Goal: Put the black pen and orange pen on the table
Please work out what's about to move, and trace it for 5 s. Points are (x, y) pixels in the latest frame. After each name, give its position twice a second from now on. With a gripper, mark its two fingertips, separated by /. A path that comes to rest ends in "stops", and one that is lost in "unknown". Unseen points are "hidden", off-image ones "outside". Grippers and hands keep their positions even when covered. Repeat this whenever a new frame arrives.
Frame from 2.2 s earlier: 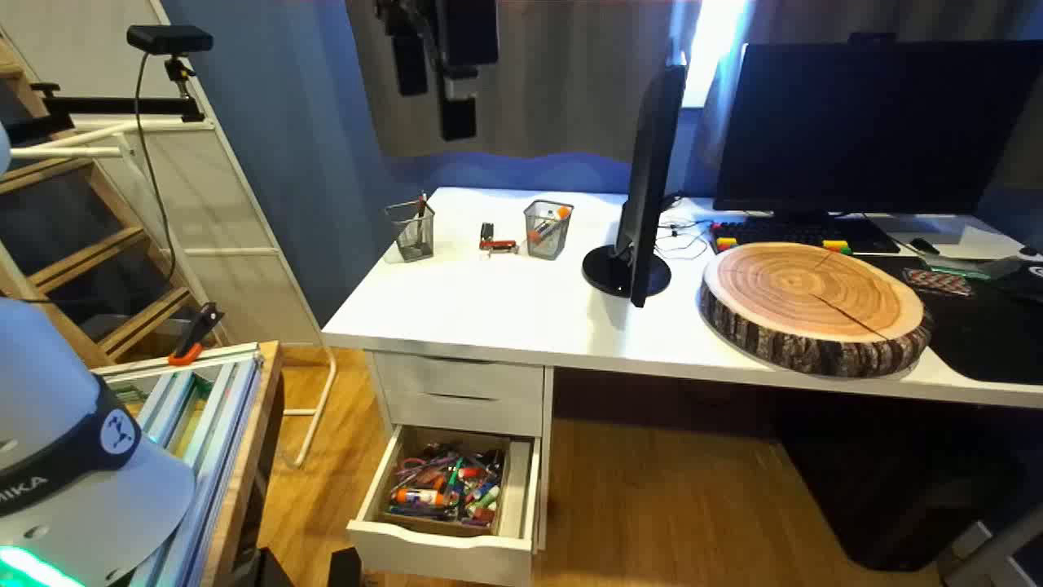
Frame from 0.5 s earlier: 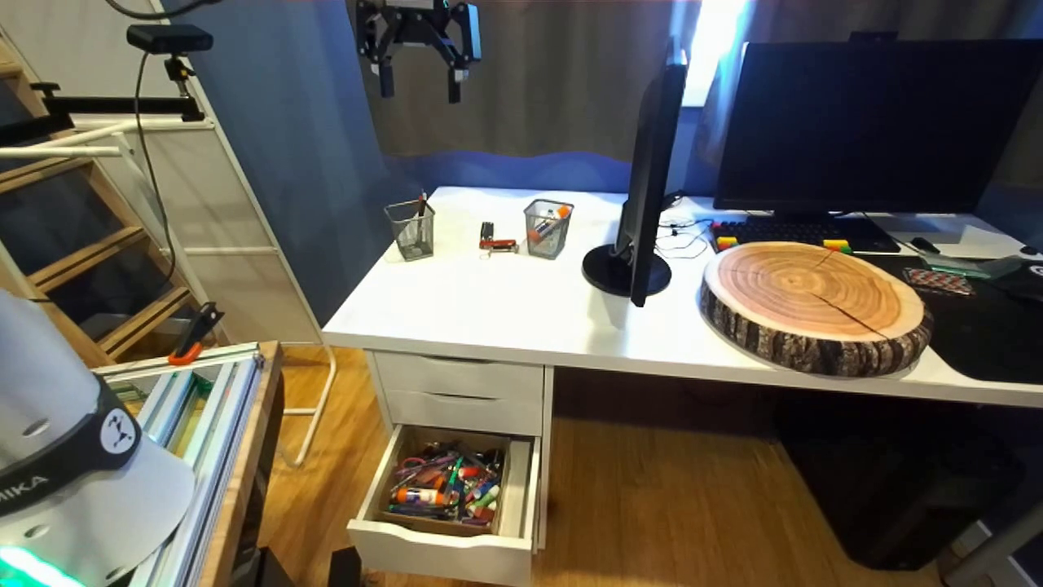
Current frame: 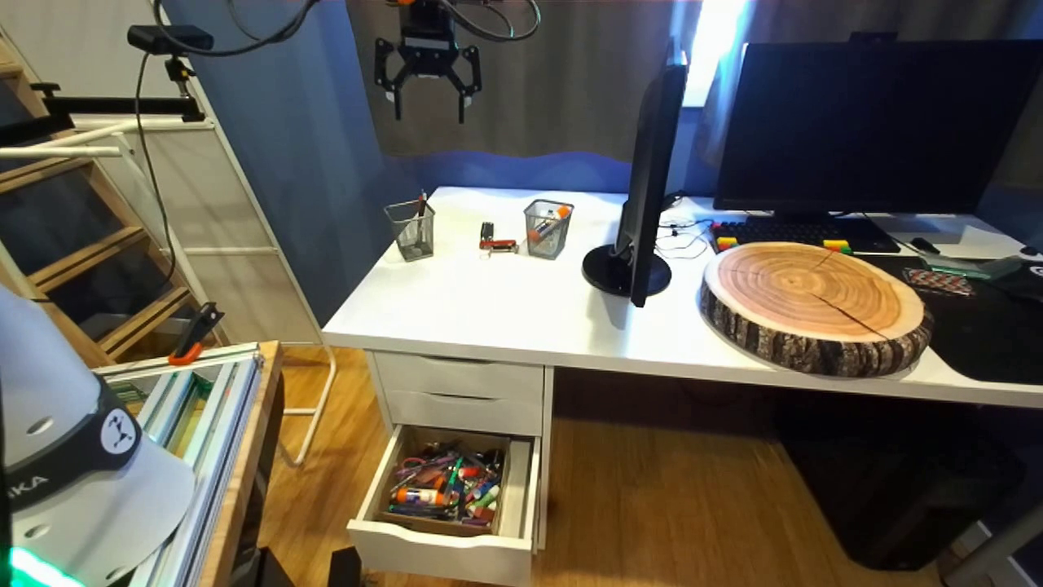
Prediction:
gripper: (462, 122)/(406, 120) (455, 130)/(405, 128) (457, 124)/(409, 125) (437, 141)/(397, 146) (423, 166)/(388, 168) (430, 174)/(397, 173) (435, 183)/(407, 182) (434, 192)/(416, 192) (430, 194)/(429, 194) (433, 195)/(427, 195) (437, 198)/(414, 196)

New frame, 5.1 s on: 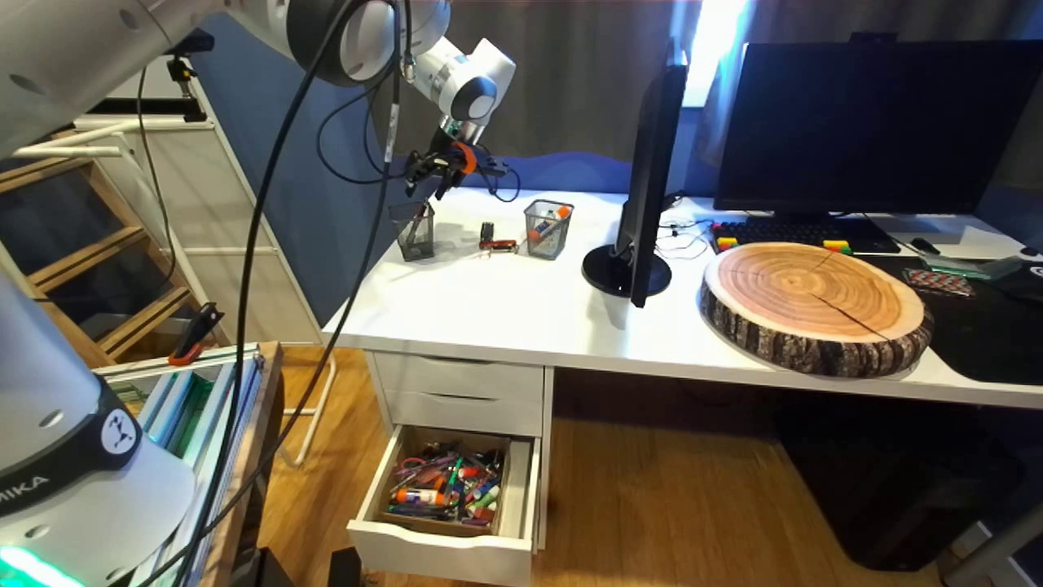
black pen: (417, 225) (417, 225) (414, 223) (416, 217) (426, 197) (446, 164) (443, 181) (438, 231) (441, 269) (445, 287) (440, 298)
gripper: (438, 198)/(412, 195) (432, 200)/(415, 198) (425, 200)/(422, 200) (427, 196)/(424, 196) (437, 172)/(435, 172) (455, 133)/(453, 133) (448, 147)/(444, 147) (441, 198)/(437, 197) (450, 238)/(447, 238) (471, 245)/(458, 244) (473, 195)/(439, 192)

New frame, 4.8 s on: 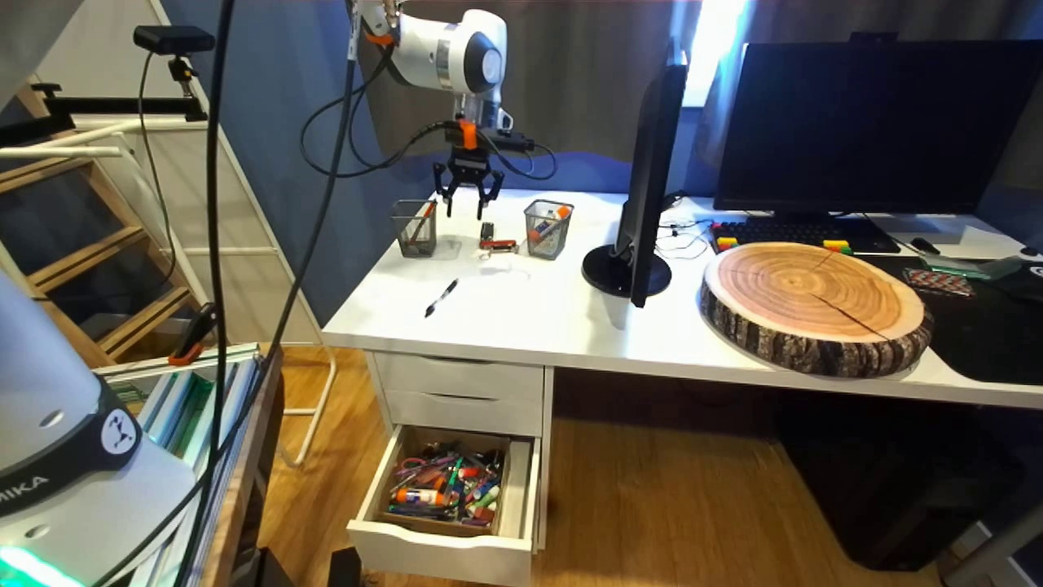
gripper: (480, 218)/(454, 216) (463, 177)/(425, 174) (458, 193)/(425, 193) (451, 197)/(421, 195) (443, 199)/(431, 199) (440, 200)/(434, 200) (451, 195)/(429, 194) (445, 198)/(433, 197) (439, 199)/(437, 199) (438, 198)/(436, 198) (439, 186)/(437, 186)

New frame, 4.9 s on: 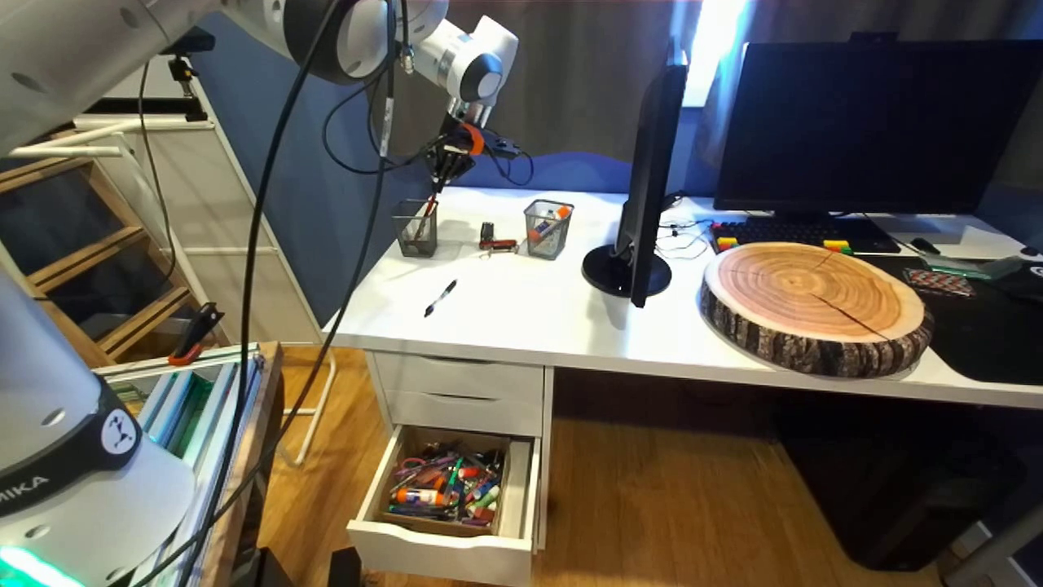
orange pen: (425, 215) (428, 187) (427, 160) (429, 168) (438, 214) (445, 247) (451, 266) (454, 285) (466, 298) stops
gripper: (439, 190)/(437, 190) (438, 170)/(436, 170) (439, 132)/(437, 132) (441, 134)/(439, 133) (449, 180)/(447, 180) (456, 214)/(453, 213) (462, 232)/(459, 232) (464, 252)/(461, 252) (474, 264)/(466, 263) (491, 240)/(461, 234) (481, 175)/(439, 167)

